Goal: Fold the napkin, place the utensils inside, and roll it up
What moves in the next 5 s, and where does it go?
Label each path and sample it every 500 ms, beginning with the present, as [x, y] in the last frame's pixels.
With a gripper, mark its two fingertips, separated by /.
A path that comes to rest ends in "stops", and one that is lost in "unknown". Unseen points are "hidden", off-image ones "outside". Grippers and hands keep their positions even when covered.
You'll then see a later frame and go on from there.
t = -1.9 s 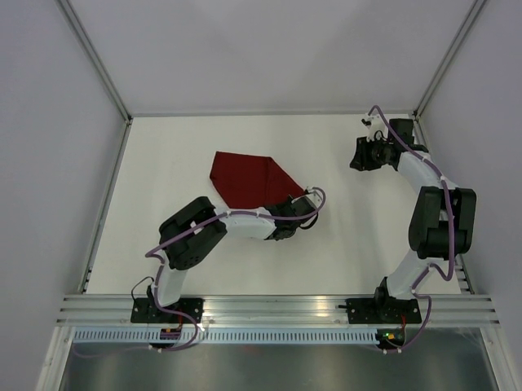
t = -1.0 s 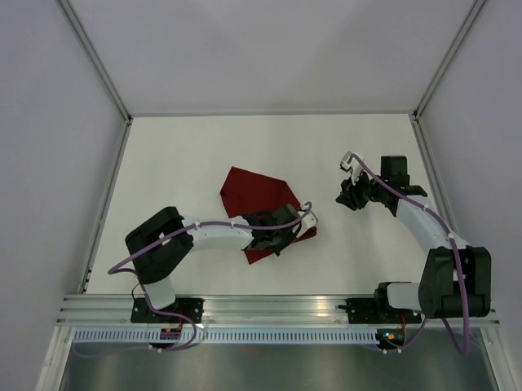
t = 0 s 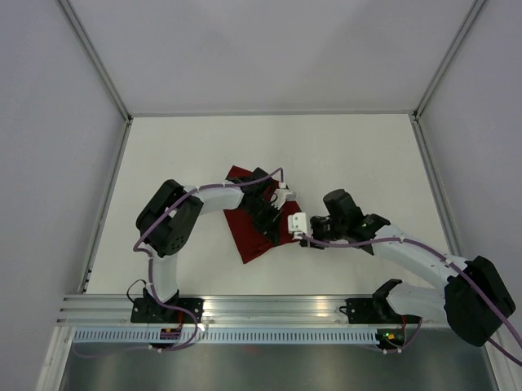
robot's left gripper: [277, 243]/[277, 243] [276, 243]/[276, 243] [276, 244]/[276, 244] [275, 244]/[275, 244] [271, 233]/[275, 236] [246, 188]/[255, 191] [211, 177]/[222, 178] [240, 190]/[251, 197] [273, 225]/[281, 237] [276, 240]/[283, 253] [271, 237]/[277, 248]
robot's right gripper: [299, 243]/[298, 233] [289, 253]/[286, 235] [281, 249]/[277, 232] [279, 242]/[278, 236] [279, 241]/[279, 241] [278, 246]/[278, 246] [279, 244]/[279, 244] stops

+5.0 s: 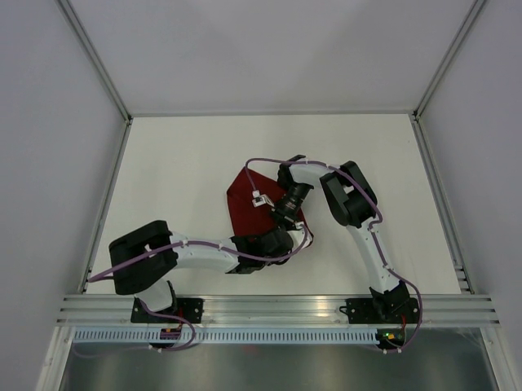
dark red napkin: [263, 218] [265, 216] [271, 215] [278, 216] [283, 217] [283, 217] [281, 217] [280, 218] [279, 220] [275, 220] [274, 217]
robot's left gripper: [272, 237]/[277, 248] [278, 240]/[279, 242] [284, 238]/[284, 238] [297, 241]/[297, 241] [296, 240]/[296, 240] [295, 241]/[295, 241] [293, 243]/[293, 243] [291, 247]/[291, 247] [288, 249]/[288, 249] [284, 248]/[286, 248] [274, 225]/[279, 226]
robot's right gripper: [283, 246]/[283, 246] [285, 243]/[285, 243] [289, 235]/[289, 231] [308, 190]/[313, 183] [318, 200]/[323, 188] [309, 242]/[309, 223] [304, 250]/[302, 230] [298, 250]/[296, 235] [295, 250]/[293, 243] [292, 249]/[291, 246] [291, 246]/[290, 243]

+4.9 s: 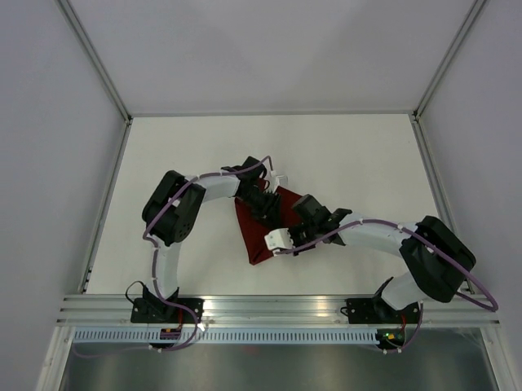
dark red napkin: [274, 218] [274, 216] [279, 217] [281, 217] [282, 217] [283, 216] [286, 216] stops
robot's left gripper: [276, 230]/[281, 231] [248, 197]/[256, 198] [252, 197]/[262, 201] [284, 230]/[291, 241] [294, 236]/[300, 246] [297, 241]/[298, 243] [299, 240]/[301, 242] [302, 238]/[303, 240] [302, 237]/[304, 238] stops
robot's right gripper: [291, 246]/[290, 243] [293, 242]/[292, 240] [298, 240]/[297, 239] [299, 240]/[298, 239] [299, 240]/[299, 239] [300, 241]/[299, 240] [301, 236]/[301, 229] [317, 184]/[324, 176] [325, 212]/[331, 198] [313, 246]/[314, 227] [298, 252]/[296, 233]

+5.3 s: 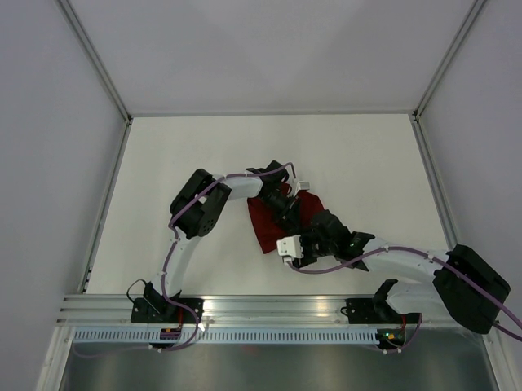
robot's left gripper: [298, 237]/[299, 237] [297, 238]/[298, 238] [296, 238]/[298, 237] [295, 238]/[296, 237] [295, 238]/[296, 237] [292, 234]/[295, 233] [273, 193]/[277, 192] [254, 185]/[261, 186] [280, 209]/[287, 217] [296, 224]/[301, 234] [295, 227]/[299, 237]
robot's right gripper: [293, 254]/[290, 235] [306, 242]/[305, 224] [304, 247]/[301, 229] [299, 237]/[298, 231] [299, 239]/[296, 229] [298, 233]/[296, 229] [300, 229]/[298, 225] [300, 228]/[298, 224] [300, 229]/[299, 227] [302, 234]/[301, 232] [302, 235]/[301, 233]

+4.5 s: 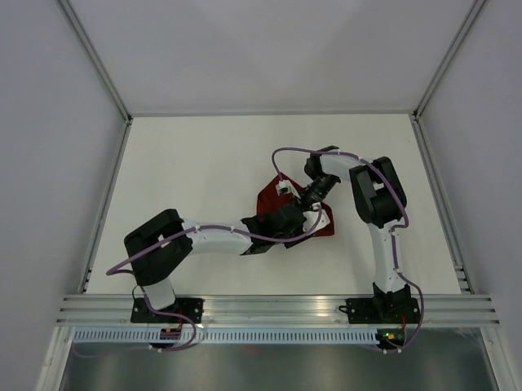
dark red napkin: [291, 210] [292, 211] [294, 211] [296, 211] [295, 211] [291, 216] [289, 221] [287, 221] [286, 221] stops
robot's left gripper: [297, 225]/[302, 234] [294, 227]/[299, 237] [296, 231]/[298, 235] [304, 229]/[305, 232] [304, 225]/[305, 227] [300, 235]/[301, 236] [297, 240]/[298, 240] [296, 240]/[298, 241] [296, 240]/[297, 241] [290, 233]/[293, 234] [260, 195]/[267, 195]
robot's right gripper: [302, 234]/[301, 232] [302, 235]/[301, 233] [301, 234]/[301, 233] [309, 228]/[313, 222] [314, 214]/[320, 204] [326, 182]/[335, 166] [314, 236]/[312, 213] [308, 251]/[303, 229] [303, 241]/[301, 231] [300, 236]/[299, 231] [299, 233]/[298, 228]

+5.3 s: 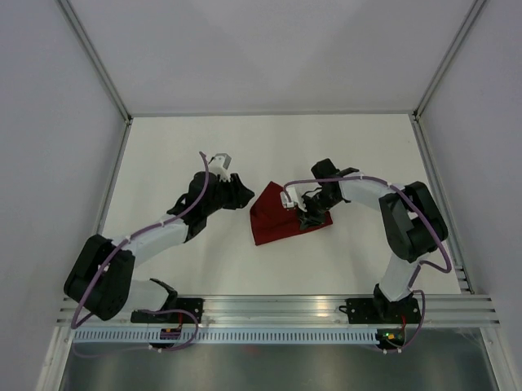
robot's left gripper: [246, 193]/[254, 193] [269, 212]/[278, 220] [287, 223]/[294, 234] [289, 227]/[293, 232] [292, 228]/[293, 229] [297, 224]/[298, 225] [296, 223]/[297, 223] [296, 224]/[296, 224] [295, 227]/[295, 227] [290, 226]/[294, 227] [271, 212]/[279, 214]
robot's right gripper: [300, 228]/[299, 225] [300, 227]/[299, 224] [300, 227]/[299, 224] [300, 227]/[299, 225] [303, 230]/[301, 223] [308, 216]/[312, 202] [319, 194]/[326, 180] [313, 237]/[314, 216] [308, 230]/[308, 214] [307, 226]/[306, 222] [304, 221]/[304, 217]

